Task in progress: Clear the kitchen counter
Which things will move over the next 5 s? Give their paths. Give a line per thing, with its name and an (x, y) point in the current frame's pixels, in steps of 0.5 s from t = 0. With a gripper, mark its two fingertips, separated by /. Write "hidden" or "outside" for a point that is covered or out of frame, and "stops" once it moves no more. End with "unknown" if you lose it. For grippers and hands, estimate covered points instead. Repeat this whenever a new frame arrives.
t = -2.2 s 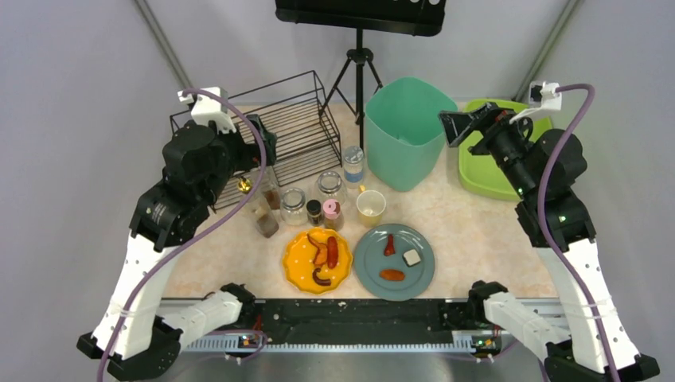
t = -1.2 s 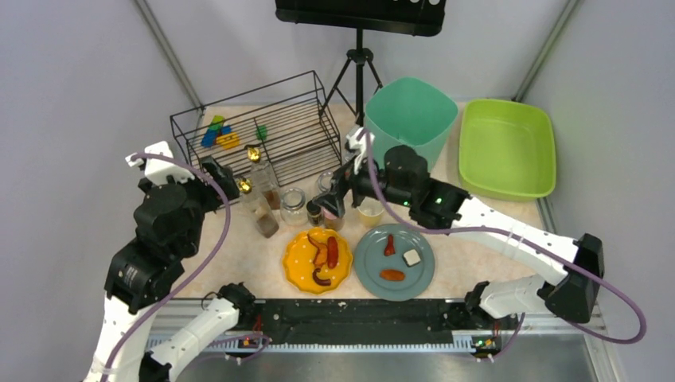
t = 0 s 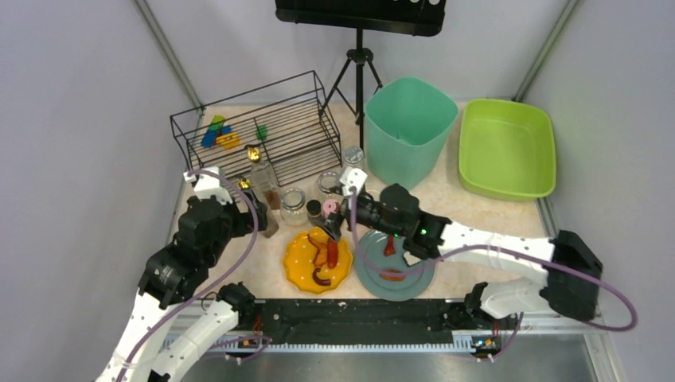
glass bottle with gold spout, dark liquid: (258, 210) (258, 210) (258, 210) (258, 210) (259, 210) (261, 209) (259, 213) (248, 209) (251, 192) (269, 164) (291, 133)
robot's left gripper: (231, 210)/(265, 205) (233, 198)/(266, 193) (231, 187)/(262, 181) (234, 191)/(262, 185) (238, 187)/(262, 182) (244, 186)/(255, 183) (242, 187)/(254, 184) (227, 181)/(240, 179) (223, 157)/(237, 155) (259, 131)/(272, 131) (276, 86)/(289, 87)
robot's right gripper: (312, 219)/(328, 190) (338, 235)/(352, 206) (339, 247)/(350, 219) (339, 252)/(349, 223) (339, 256)/(348, 228) (340, 261)/(349, 233) (341, 262)/(349, 235) (340, 262)/(349, 236) (338, 264)/(348, 238) (337, 264)/(347, 239) (348, 268)/(358, 245)

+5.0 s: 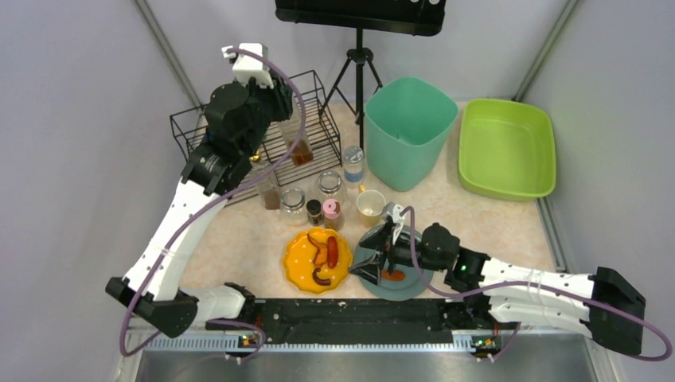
glass bottle with gold spout, dark liquid: (292, 131) (298, 102) (294, 76) (291, 62) (292, 62) (291, 66) (292, 70) (295, 74) stops
robot's left gripper: (277, 84)/(290, 85) (287, 59)/(300, 60) (281, 26)/(295, 27) (276, 9)/(290, 9) (272, 9)/(285, 10) (271, 11)/(283, 12) (281, 40)/(292, 40) (283, 43)/(294, 43) (287, 44)/(297, 45) (281, 44)/(305, 48) (274, 42)/(307, 47)
robot's right gripper: (348, 268)/(358, 245) (353, 269)/(364, 246) (351, 272)/(362, 250) (347, 275)/(358, 255) (345, 276)/(356, 256) (340, 277)/(352, 258) (338, 276)/(349, 258) (339, 277)/(349, 259) (340, 278)/(350, 260) (340, 280)/(350, 261) (343, 277)/(355, 257)

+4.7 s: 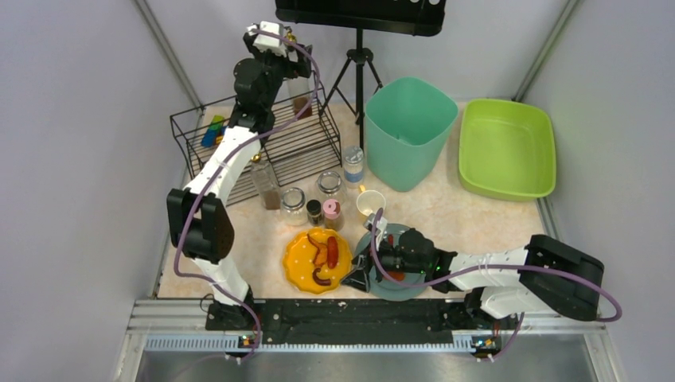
glass bottle with gold spout, brown liquid: (265, 180) (265, 180) (265, 180) (265, 180) (265, 180) (265, 180) (265, 180) (265, 181) (259, 183) (263, 147) (262, 104)
robot's left gripper: (276, 39)/(309, 45) (268, 50)/(301, 54) (244, 125)/(277, 123) (239, 178)/(269, 171) (242, 173)/(271, 168) (243, 160)/(270, 157) (249, 160)/(269, 157) (253, 156)/(264, 155) (243, 159)/(255, 157) (239, 117)/(252, 115) (241, 66)/(254, 64)
robot's right gripper: (340, 280)/(350, 262) (344, 272)/(358, 253) (346, 267)/(361, 246) (352, 265)/(366, 242) (353, 269)/(366, 247) (351, 273)/(364, 252) (351, 275)/(363, 254) (352, 277)/(364, 256) stops

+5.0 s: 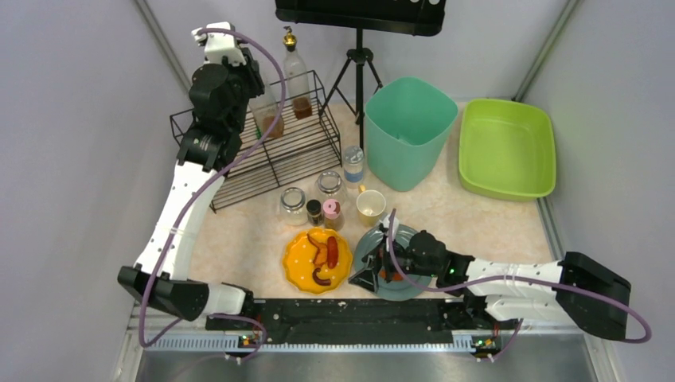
glass bottle with gold spout, brown liquid: (262, 101) (259, 75) (262, 66) (264, 77) (268, 82) stops
robot's left gripper: (240, 63)/(253, 62) (231, 23)/(244, 20) (237, 26)/(249, 23) (242, 48)/(253, 45) (250, 62)/(261, 59) (252, 63)/(266, 59) (244, 58)/(269, 50) (235, 73)/(267, 64) (259, 126)/(291, 122) (270, 172)/(300, 169) (274, 195)/(303, 189)
robot's right gripper: (349, 279)/(361, 260) (344, 283)/(356, 264) (343, 283)/(354, 265) (344, 284)/(355, 266) (345, 283)/(355, 265) (345, 283)/(355, 265) (346, 283)/(357, 264) (348, 268)/(362, 249) (358, 248)/(379, 230) (364, 219)/(392, 207) (355, 220)/(382, 207)

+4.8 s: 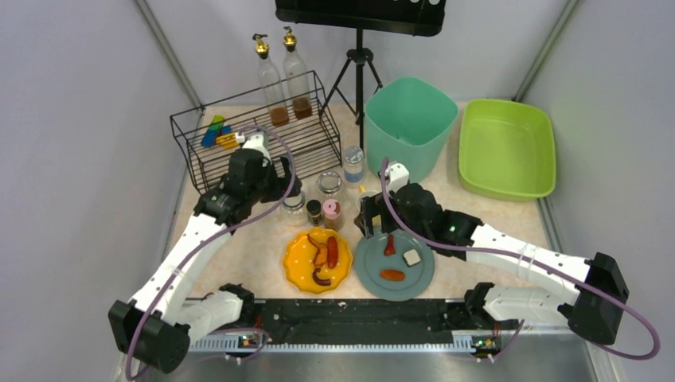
clear glass jar with metal rim: (293, 206) (293, 206) (293, 206) (293, 206) (288, 209) (285, 181) (297, 137) (303, 124) (306, 122) stops
robot's left gripper: (270, 188)/(300, 183) (277, 203)/(306, 197) (281, 199)/(307, 195) (282, 201)/(305, 199) (277, 203)/(300, 201) (270, 176)/(296, 175) (276, 124)/(303, 123) (284, 112)/(308, 110) (293, 115)/(316, 113) (294, 113)/(320, 110) (291, 107)/(321, 104)
robot's right gripper: (356, 219)/(382, 206) (361, 225)/(387, 211) (363, 229)/(389, 216) (363, 233)/(388, 220) (362, 233)/(386, 220) (361, 234)/(385, 221) (357, 236)/(381, 224) (361, 240)/(383, 228) (361, 245)/(383, 233) stops

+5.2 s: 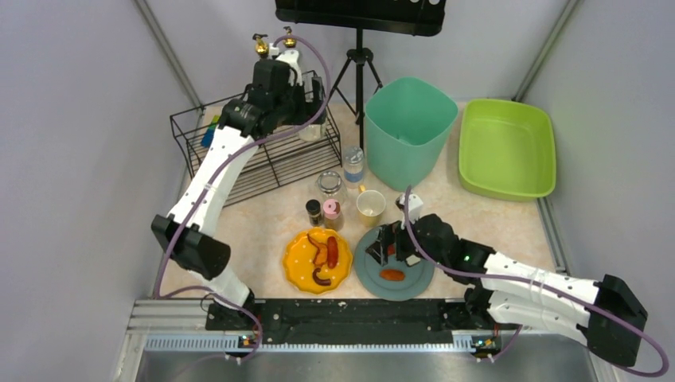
shaker with blue label: (353, 166) (353, 166) (353, 166) (353, 166) (353, 166) (353, 166) (352, 167) (347, 163) (333, 142) (288, 119) (242, 110)
robot's left gripper: (293, 113)/(325, 113) (319, 157)/(349, 163) (330, 156)/(359, 162) (337, 159)/(365, 164) (341, 157)/(368, 163) (345, 154)/(369, 160) (347, 155)/(366, 160) (341, 148)/(360, 154) (330, 123)/(352, 129) (273, 96)/(299, 96) (209, 96)/(234, 89)
robot's right gripper: (366, 248)/(389, 236) (386, 237)/(410, 225) (389, 241)/(414, 229) (386, 243)/(411, 231) (385, 244)/(409, 232) (383, 245)/(406, 233) (383, 247)/(406, 236) (380, 247)/(403, 236) (378, 247)/(400, 235) (372, 248)/(393, 235) (368, 251)/(388, 238)

